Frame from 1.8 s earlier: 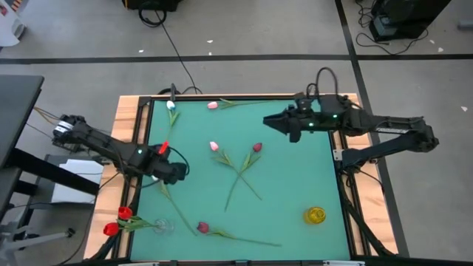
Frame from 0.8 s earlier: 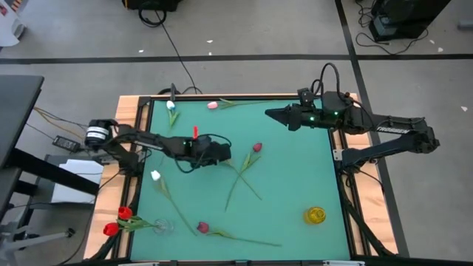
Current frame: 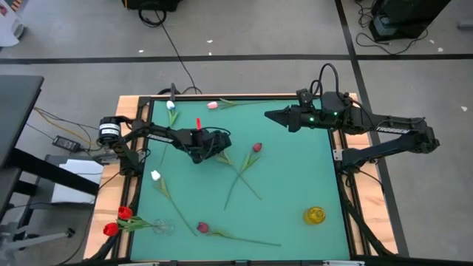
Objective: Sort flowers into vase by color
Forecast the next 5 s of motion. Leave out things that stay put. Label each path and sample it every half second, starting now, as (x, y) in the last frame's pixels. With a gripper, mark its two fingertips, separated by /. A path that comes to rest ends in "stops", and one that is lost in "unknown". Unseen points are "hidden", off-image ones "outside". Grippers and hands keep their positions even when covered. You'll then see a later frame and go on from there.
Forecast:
pink tulip: (234, 168) (224, 166) (214, 154) (204, 143) (195, 141) (188, 150) (179, 160) (163, 168) (148, 177) (138, 186) (146, 198)
robot's left gripper: (217, 151)/(222, 148) (220, 145)/(220, 145) (220, 128)/(221, 128) (204, 115)/(204, 115) (192, 136)/(192, 137) (181, 150)/(181, 150) (182, 149)/(181, 150) (179, 149)/(179, 150) (152, 154)/(151, 155) (129, 181)/(128, 181) (140, 191)/(139, 191)
robot's right gripper: (265, 114)/(266, 114) (266, 112)/(267, 112) (282, 106)/(282, 103) (281, 111)/(281, 106) (272, 115)/(273, 110) (275, 116)/(275, 110) (282, 116)/(282, 110) stops

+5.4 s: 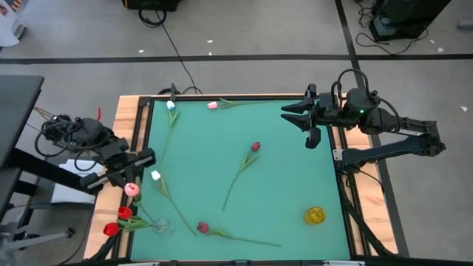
pink tulip: (140, 202) (146, 211) (146, 208) (146, 205) (146, 202) (146, 204) (146, 205) (149, 208) (152, 213) (150, 213) (156, 213)
red tulip: (138, 219) (138, 219) (138, 219) (138, 219) (138, 219) (138, 219) (138, 219) (138, 219) (138, 220) (140, 221) (149, 223)
red tulip: (131, 227) (131, 227) (131, 227) (131, 227) (131, 227) (131, 227) (131, 227) (131, 227) (131, 227) (132, 229) (135, 236)
robot's left gripper: (136, 195)/(135, 195) (144, 205)/(143, 205) (139, 202)/(138, 202) (141, 203)/(140, 203) (143, 199)/(142, 200) (143, 197)/(142, 198) (143, 196)/(142, 197) (147, 199)/(146, 199) (149, 207)/(140, 212) (149, 206)/(124, 219) (150, 201)/(129, 214)

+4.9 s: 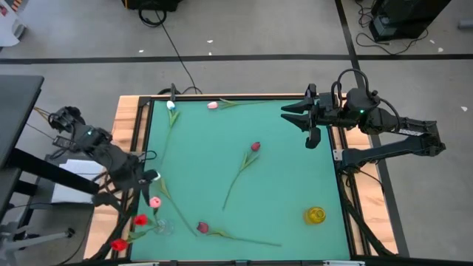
pink tulip: (237, 103) (237, 103) (237, 103) (237, 103) (237, 103) (237, 103) (237, 103) (238, 106) (238, 113) (238, 120) (239, 122)
robot's left gripper: (149, 206)/(127, 218) (165, 169)/(153, 186) (185, 145)/(180, 160) (206, 118)/(210, 127) (202, 119)/(208, 126) (208, 105)/(214, 111) stops
robot's right gripper: (282, 116)/(282, 109) (282, 116)/(282, 109) (282, 116)/(282, 110) (286, 105)/(285, 99) (257, 90)/(260, 85) (247, 96)/(250, 93) (248, 106)/(250, 103) (253, 107)/(254, 104) (256, 108)/(256, 104) (260, 119)/(260, 118) (246, 121)/(246, 116)

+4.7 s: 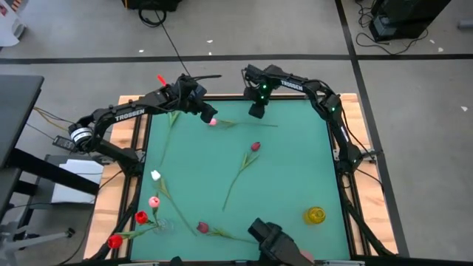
pink tulip: (238, 123) (239, 121) (240, 118) (236, 99) (225, 68) (220, 63) (216, 66) (213, 71) (209, 77) (210, 82) (206, 100)
robot's left gripper: (209, 106)/(217, 112) (209, 107)/(217, 112) (210, 107)/(217, 112) (209, 105)/(216, 110) (218, 73)/(223, 78) (220, 64)/(223, 72) (222, 69)/(223, 72) (219, 80)/(219, 81) (213, 81)/(213, 81) (214, 85)/(214, 86) (212, 105)/(212, 105)
robot's right gripper: (254, 116)/(255, 112) (245, 122)/(245, 118) (250, 123)/(251, 121) (242, 107)/(242, 107) (237, 77)/(237, 77) (231, 81)/(231, 81) (230, 83)/(230, 83) (244, 81)/(244, 78) (274, 86)/(274, 83) (291, 109)/(291, 107) (292, 114)/(292, 111)

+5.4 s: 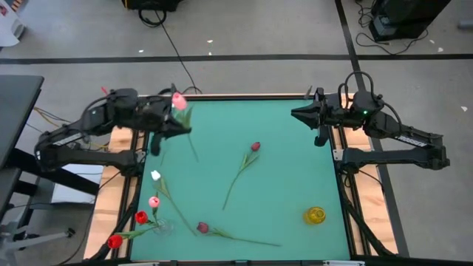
pink tulip: (186, 123) (159, 143) (133, 163) (131, 170) (150, 172) (140, 189) (140, 188) (140, 196) (141, 205) (143, 213) (141, 211)
robot's left gripper: (191, 130)/(190, 130) (144, 161)/(144, 161) (113, 175)/(112, 175) (138, 178)/(138, 179) (156, 180)/(156, 180) (138, 197)/(138, 197) (143, 195)/(143, 195) (145, 201)/(144, 201) (142, 213)/(137, 215) (144, 217)/(131, 222) (137, 205)/(123, 211)

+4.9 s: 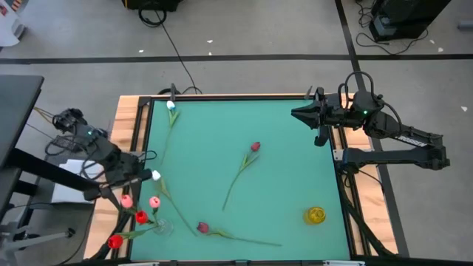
white and blue tulip: (169, 129) (169, 129) (169, 129) (169, 129) (169, 129) (169, 129) (169, 129) (169, 129) (171, 130) (181, 128) (209, 123)
robot's left gripper: (137, 210)/(123, 215) (149, 174)/(140, 184) (162, 152)/(160, 162) (200, 137)/(203, 145) (214, 132)/(219, 137) (205, 137)/(212, 141) (177, 119)/(185, 120) (165, 130)/(173, 130) (171, 128)/(172, 128) (185, 126)/(185, 126) (207, 123)/(207, 123)
robot's right gripper: (291, 114)/(291, 111) (291, 114)/(291, 111) (291, 114)/(291, 111) (291, 114)/(291, 111) (291, 114)/(291, 111) (297, 104)/(296, 102) (288, 114)/(288, 112) (292, 113)/(292, 112) (292, 110)/(292, 109) (278, 110)/(278, 109) (250, 113)/(250, 110)

